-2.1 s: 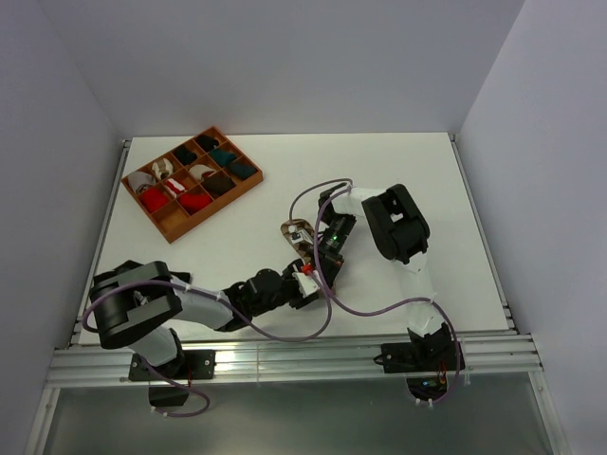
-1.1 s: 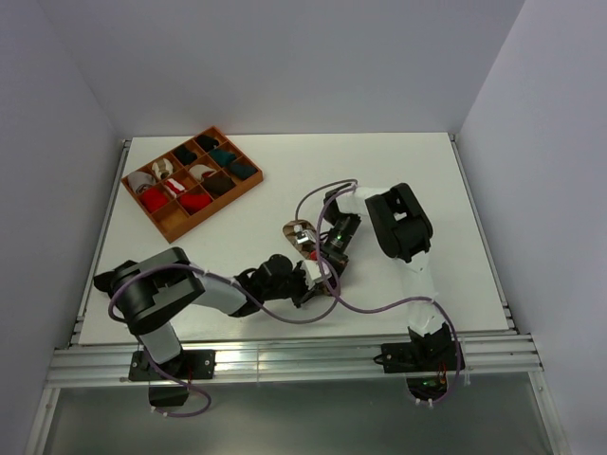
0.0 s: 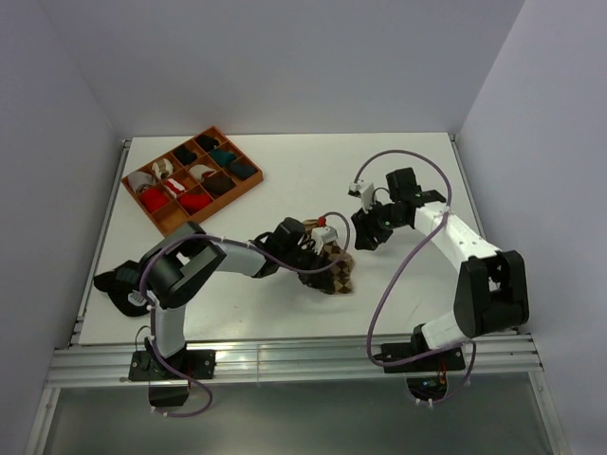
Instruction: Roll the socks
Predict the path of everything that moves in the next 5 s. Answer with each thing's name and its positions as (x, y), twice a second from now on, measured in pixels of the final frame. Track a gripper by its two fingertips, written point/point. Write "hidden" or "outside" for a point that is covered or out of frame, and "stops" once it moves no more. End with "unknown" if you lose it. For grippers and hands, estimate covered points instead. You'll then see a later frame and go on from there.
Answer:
brown argyle socks: (328, 260) (326, 263) (325, 263) (325, 263) (323, 266) (317, 268) (315, 264) (317, 263) (318, 263) stops
robot's left gripper: (332, 287)/(333, 288) (329, 288)/(331, 288) (326, 288)/(327, 287) (326, 288)/(327, 287) (322, 286)/(324, 284) (307, 255)/(311, 253) (291, 252)/(298, 254) (307, 279)/(317, 290) (320, 286)/(328, 300) (325, 287)/(332, 300) (335, 291)/(335, 292)
robot's right gripper: (356, 247)/(364, 237) (356, 278)/(360, 260) (342, 299)/(341, 277) (335, 298)/(333, 279) (330, 289)/(330, 284) (330, 297)/(329, 293) (330, 288)/(330, 286) (331, 289)/(331, 287) (333, 290)/(333, 289) (334, 292)/(334, 291) (339, 291)/(340, 290)

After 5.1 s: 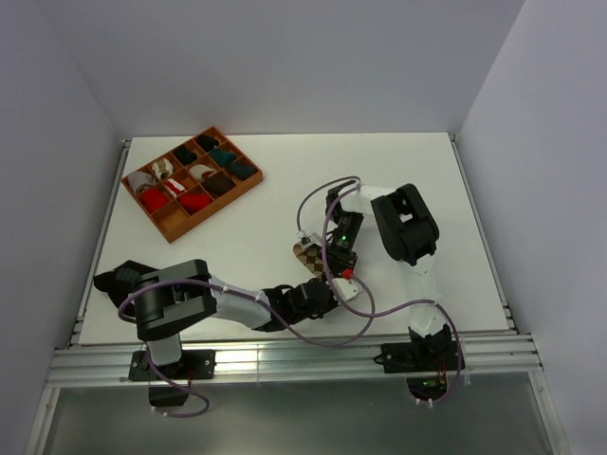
brown argyle socks: (322, 264) (327, 266) (330, 274) (333, 282) (331, 283) (330, 283) (326, 281) (320, 278) stops
robot's left gripper: (337, 292)/(337, 292) (337, 290)/(337, 290) (331, 292)/(331, 292) (333, 299)/(333, 299) (332, 298)/(332, 298) (331, 297)/(331, 297) (319, 283)/(322, 282) (282, 254)/(286, 253) (299, 266)/(305, 270) (316, 287)/(328, 302) (318, 284)/(329, 297)
robot's right gripper: (341, 292)/(342, 289) (338, 274)/(342, 267) (355, 243)/(362, 234) (357, 270)/(359, 251) (348, 308)/(344, 287) (341, 303)/(338, 291) (334, 299)/(333, 293) (330, 293)/(330, 288) stops

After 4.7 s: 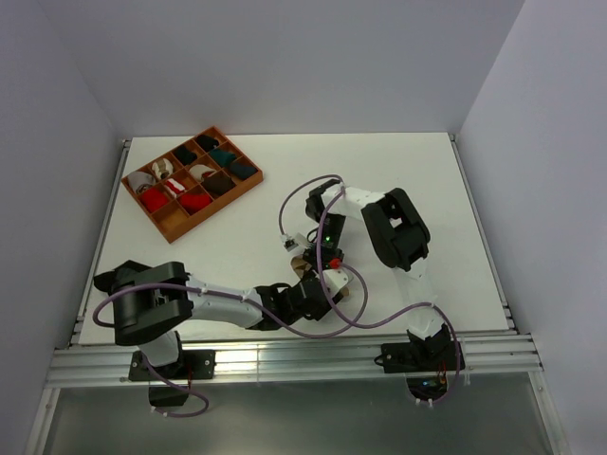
brown argyle socks: (321, 277) (322, 277) (324, 275) (332, 282) (332, 287) (332, 291) (331, 292) (328, 289) (326, 284) stops
robot's left gripper: (318, 284)/(330, 298) (321, 285)/(329, 296) (328, 291)/(329, 291) (333, 293)/(333, 293) (331, 296)/(331, 296) (331, 298)/(332, 298) (331, 296)/(332, 296) (312, 280)/(316, 279) (281, 251)/(287, 252) (311, 278)/(320, 287) (313, 278)/(324, 290)
robot's right gripper: (331, 290)/(332, 287) (333, 290)/(334, 287) (333, 283)/(336, 278) (347, 248)/(352, 239) (359, 273)/(363, 253) (345, 301)/(342, 276) (339, 301)/(338, 293) (336, 295)/(335, 290) (335, 291)/(334, 287) (330, 282)/(330, 280) (331, 283)/(331, 281)

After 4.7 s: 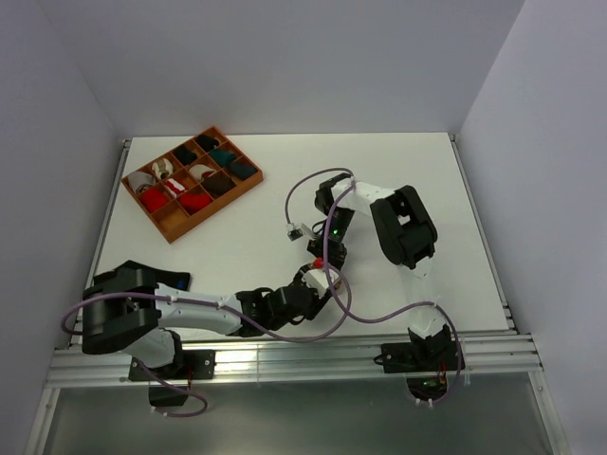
brown argyle socks: (326, 281) (327, 281) (328, 281) (329, 281) (330, 282) (329, 283) (327, 282) (325, 279) (324, 275) (322, 261) (319, 246)
robot's left gripper: (314, 283)/(326, 295) (314, 274)/(325, 285) (321, 280)/(326, 284) (326, 282)/(326, 282) (324, 280)/(324, 280) (325, 279)/(325, 279) (325, 278)/(325, 278) (323, 277)/(323, 277) (315, 270)/(317, 270) (295, 263)/(302, 258) (312, 260)/(321, 251)
robot's right gripper: (330, 283)/(330, 281) (331, 283)/(331, 281) (332, 286)/(333, 284) (335, 279)/(338, 270) (351, 272)/(354, 256) (346, 291)/(347, 265) (336, 295)/(334, 269) (332, 289)/(329, 268) (328, 280)/(328, 272) (332, 271)/(333, 263) (319, 246)/(323, 239)

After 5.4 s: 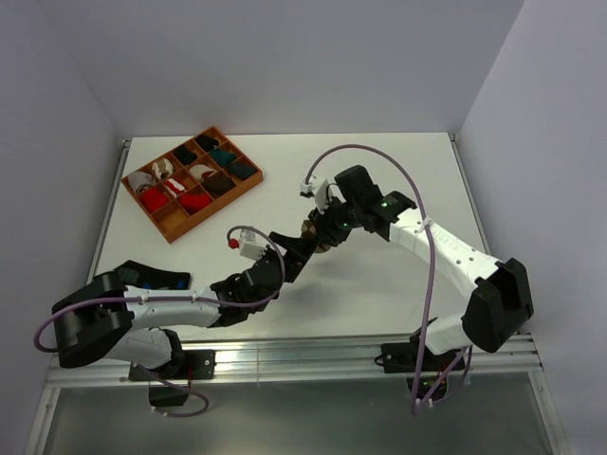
brown argyle socks: (316, 236) (316, 231) (317, 229) (317, 230) (317, 231) (316, 233) (313, 233) (301, 225) (253, 208) (190, 198) (174, 203)
robot's left gripper: (307, 254)/(317, 238) (301, 249)/(308, 233) (307, 246)/(312, 228) (311, 242)/(315, 224) (309, 236)/(312, 218) (311, 233)/(314, 220) (309, 231)/(311, 226) (302, 225)/(304, 220) (255, 201)/(257, 196) (167, 200)/(168, 193) (164, 201)/(165, 194)
robot's right gripper: (317, 239)/(322, 232) (318, 235)/(322, 228) (318, 230)/(323, 223) (319, 234)/(324, 227) (315, 237)/(320, 230) (314, 241)/(318, 233) (313, 245)/(317, 237) (311, 248)/(319, 230) (321, 245)/(331, 224) (324, 240)/(336, 220) (323, 241)/(335, 221)

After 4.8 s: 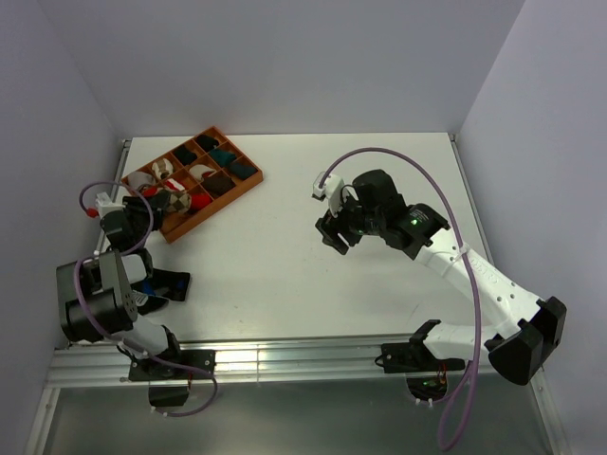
brown argyle socks: (175, 201) (173, 207) (172, 211) (172, 213) (173, 213) (174, 215) (174, 216) stops
robot's left gripper: (166, 199)/(167, 192) (166, 209)/(167, 202) (165, 214)/(167, 206) (163, 218)/(165, 209) (163, 219)/(167, 210) (164, 220)/(169, 212) (166, 224)/(172, 216) (165, 224)/(171, 217) (164, 223)/(171, 216) (162, 225)/(171, 214) (159, 226)/(171, 212)
robot's right gripper: (323, 240)/(335, 220) (323, 241)/(335, 222) (322, 243)/(333, 224) (322, 244)/(333, 226) (323, 246)/(333, 228) (324, 247)/(334, 230) (325, 250)/(334, 233) (326, 251)/(335, 235) stops

